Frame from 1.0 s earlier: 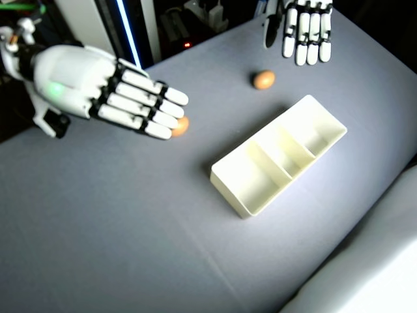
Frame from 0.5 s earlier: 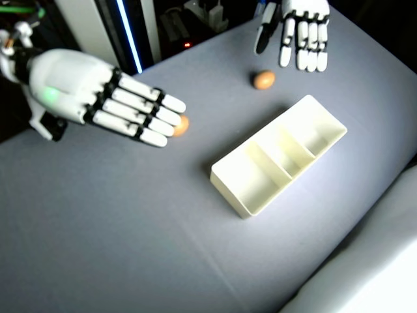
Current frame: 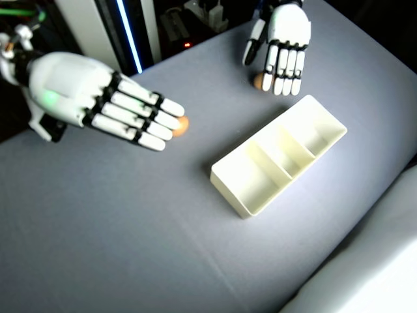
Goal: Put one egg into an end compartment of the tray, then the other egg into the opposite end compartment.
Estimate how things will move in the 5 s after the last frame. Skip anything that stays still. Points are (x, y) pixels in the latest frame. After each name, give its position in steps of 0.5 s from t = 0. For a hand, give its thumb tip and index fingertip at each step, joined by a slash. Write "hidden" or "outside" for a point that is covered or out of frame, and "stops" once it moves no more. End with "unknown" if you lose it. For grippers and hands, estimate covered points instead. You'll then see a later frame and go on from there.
brown egg: (264, 80) (265, 78) (293, 80) (316, 87) (317, 110) (318, 133) (318, 138) stops
left robot hand: (141, 90)/(183, 112) (144, 93)/(182, 115) (146, 92)/(183, 115) (148, 91)/(184, 115) (149, 89)/(187, 113) (150, 88)/(190, 111) (157, 104)/(197, 120) (171, 109)/(199, 110) (195, 110)/(242, 125) (219, 111)/(294, 147) (223, 92)/(297, 129)
right robot hand: (246, 64)/(266, 90) (256, 80)/(260, 91) (282, 83)/(292, 96) (302, 84)/(318, 97) (297, 73)/(324, 83) (293, 62)/(330, 70) (297, 52)/(337, 55) (296, 42)/(336, 45) (292, 42)/(332, 47) (287, 43)/(328, 51) (286, 36)/(332, 43)

